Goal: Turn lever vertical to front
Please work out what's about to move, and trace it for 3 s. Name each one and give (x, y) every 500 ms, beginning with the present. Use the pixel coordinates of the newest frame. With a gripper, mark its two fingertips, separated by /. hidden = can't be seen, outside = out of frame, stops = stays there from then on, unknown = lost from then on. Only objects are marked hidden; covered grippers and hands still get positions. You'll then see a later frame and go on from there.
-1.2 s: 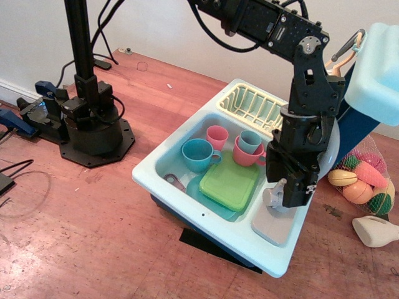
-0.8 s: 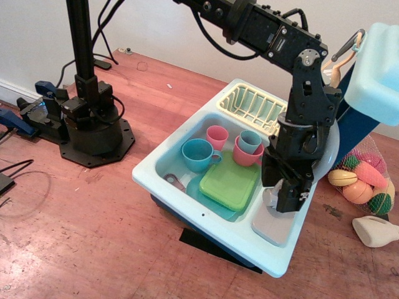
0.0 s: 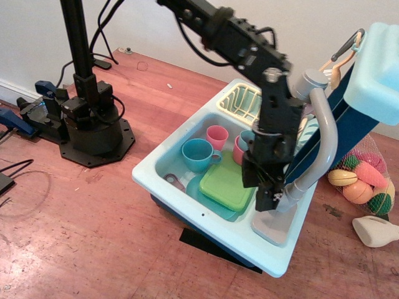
black robot gripper: (248, 186)/(262, 210) (250, 173)/(271, 191) (261, 181)/(286, 198) (260, 189)/(285, 208) (250, 185)/(274, 203) (237, 181)/(260, 197) (224, 178)/(245, 192)

